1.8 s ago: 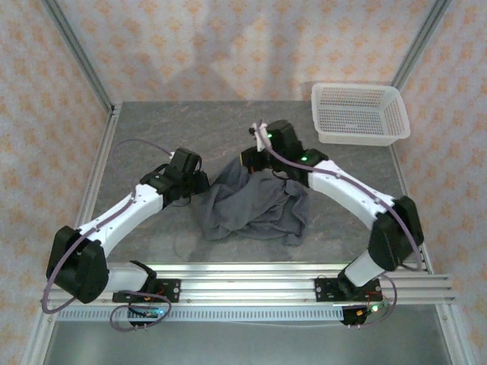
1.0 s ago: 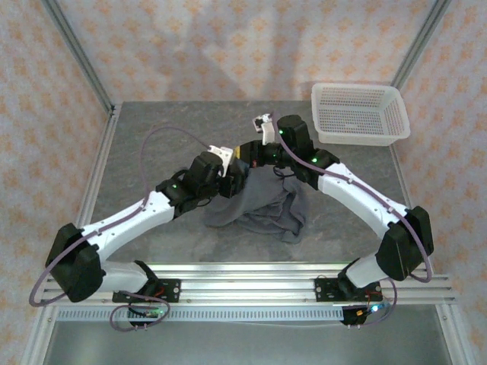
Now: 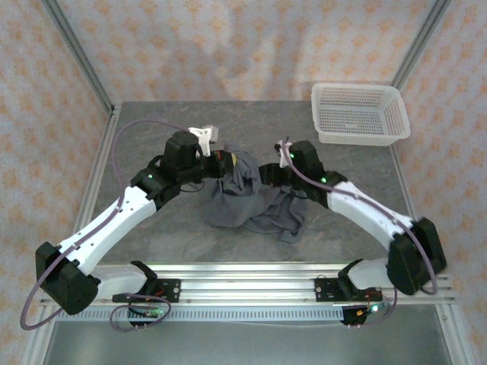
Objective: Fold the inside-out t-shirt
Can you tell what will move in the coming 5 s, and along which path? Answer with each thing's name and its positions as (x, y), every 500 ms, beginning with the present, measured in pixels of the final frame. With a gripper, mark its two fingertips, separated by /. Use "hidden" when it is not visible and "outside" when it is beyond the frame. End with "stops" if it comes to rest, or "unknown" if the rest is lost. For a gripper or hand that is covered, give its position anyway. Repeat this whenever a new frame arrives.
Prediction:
dark gray t-shirt: (253, 199) (253, 200) (251, 204) (256, 208) (255, 207) (252, 201) (249, 202) (249, 206) (252, 209) (253, 205) (253, 205)
robot's left gripper: (234, 158)/(234, 158) (233, 159)/(233, 159) (212, 176)/(220, 173) (212, 169)/(223, 172) (238, 177)/(240, 177) (234, 158)/(234, 158) (232, 166)/(232, 166) (223, 169)/(223, 169) (206, 181)/(220, 180) (205, 174)/(215, 177) (221, 176)/(221, 176)
robot's right gripper: (258, 172)/(267, 171) (248, 182)/(255, 178) (242, 182)/(242, 182) (245, 179)/(245, 178) (246, 178)/(246, 178) (261, 191)/(270, 187) (243, 193)/(253, 179) (245, 179)/(245, 179) stops

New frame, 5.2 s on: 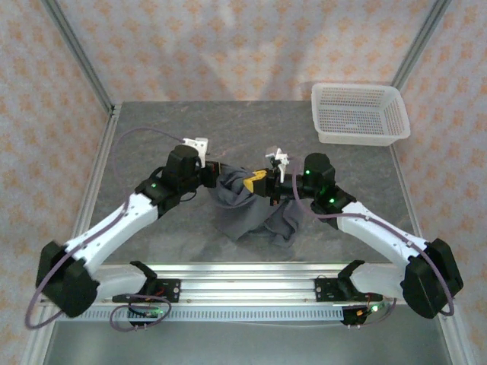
robot's left gripper: (216, 165)/(216, 165) (202, 166)/(213, 166) (208, 174)/(208, 174) (223, 170)/(233, 176) (234, 164)/(234, 164) (236, 164)/(236, 164) (234, 164)/(234, 164) (234, 165)/(234, 165) (234, 166)/(234, 166) (217, 171)/(217, 171) (200, 173)/(213, 171)
robot's right gripper: (245, 180)/(245, 180) (248, 178)/(248, 178) (247, 178)/(247, 178) (246, 178)/(246, 178) (260, 180)/(268, 173) (261, 192)/(265, 189) (250, 188)/(258, 192) (248, 189)/(255, 196) (254, 181)/(259, 185) (252, 170)/(252, 170) (259, 161)/(259, 161)

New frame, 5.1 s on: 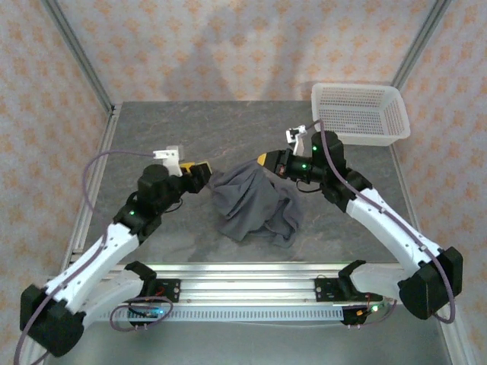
robot's left gripper: (195, 164)/(208, 164) (234, 173)/(242, 178) (241, 169)/(247, 173) (238, 165)/(238, 165) (241, 148)/(241, 148) (237, 151)/(237, 151) (218, 132)/(218, 132) (200, 162)/(205, 161) (171, 186)/(178, 182) stops
robot's right gripper: (260, 160)/(260, 160) (256, 159)/(256, 159) (256, 160)/(256, 160) (257, 162)/(257, 162) (272, 167)/(278, 168) (229, 171)/(242, 169) (239, 203)/(250, 201) (247, 181)/(247, 181) (223, 190)/(235, 180) (214, 197)/(225, 182) (224, 180)/(224, 180)

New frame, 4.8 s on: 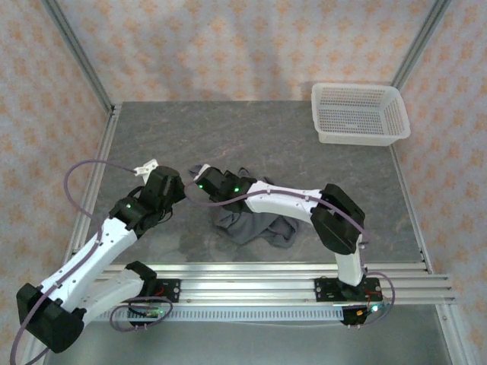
dark gray t-shirt: (248, 208) (249, 201) (252, 207) (245, 201) (242, 198) (243, 198) (243, 198) (243, 198) (247, 200) (257, 199) (270, 197)
robot's left gripper: (168, 187)/(176, 183) (198, 184)/(207, 182) (209, 170)/(225, 169) (209, 160)/(209, 160) (212, 141)/(212, 141) (214, 145)/(214, 145) (211, 143)/(211, 143) (208, 143)/(208, 143) (189, 153)/(204, 151) (201, 204)/(220, 201) (213, 195)/(231, 191)
robot's right gripper: (225, 183)/(225, 182) (238, 157)/(238, 157) (231, 167)/(231, 167) (242, 171)/(243, 170) (249, 175)/(261, 169) (231, 175)/(243, 167) (217, 177)/(229, 168) (220, 171)/(220, 171) (238, 148)/(238, 148) (258, 140)/(258, 140) (319, 139)/(319, 139)

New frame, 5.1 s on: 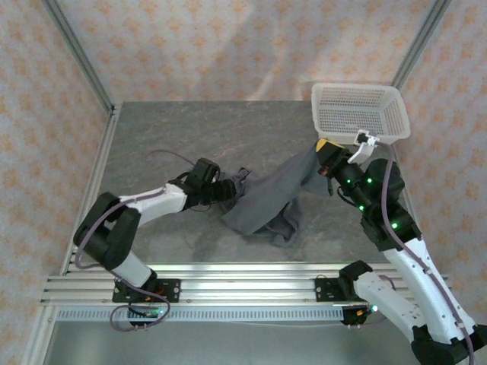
dark gray t-shirt: (272, 196) (256, 188) (240, 184) (224, 180) (214, 178) (214, 177) (214, 172) (219, 159) (238, 153) (264, 139) (243, 151)
robot's left gripper: (218, 194)/(232, 190) (198, 142)/(198, 142) (164, 150)/(164, 150) (163, 143)/(173, 136) (196, 165)/(207, 163) (196, 166)/(207, 163) (186, 167)/(199, 164) (215, 199)/(231, 199) (249, 181)/(260, 182) (185, 146)/(185, 146) (154, 142)/(154, 142)
robot's right gripper: (321, 140)/(321, 140) (303, 150)/(303, 150) (279, 215)/(280, 215) (271, 208)/(275, 208) (264, 226)/(272, 222) (264, 224)/(269, 222) (250, 169)/(250, 169) (259, 100)/(259, 100) (270, 81)/(270, 81) (370, 63)/(370, 63) (382, 63)/(382, 63)

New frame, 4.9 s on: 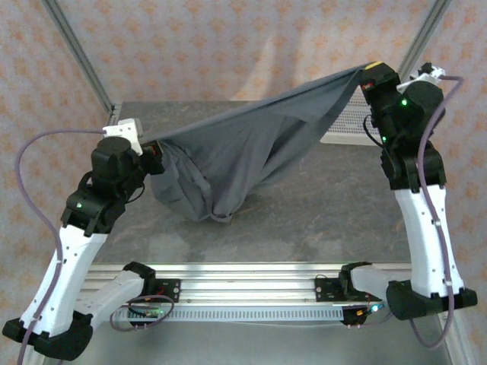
dark gray t-shirt: (242, 148) (247, 161) (252, 180) (253, 184) stops
robot's left gripper: (154, 143)/(154, 143) (174, 133)/(174, 133) (164, 150)/(173, 146) (210, 177)/(220, 177) (208, 176)/(211, 176) (201, 180)/(201, 180) (188, 190)/(194, 188) (204, 188)/(211, 185) stops
robot's right gripper: (375, 65)/(375, 65) (357, 82)/(357, 82) (333, 122)/(333, 122) (319, 124)/(319, 124) (323, 128)/(323, 128) stops

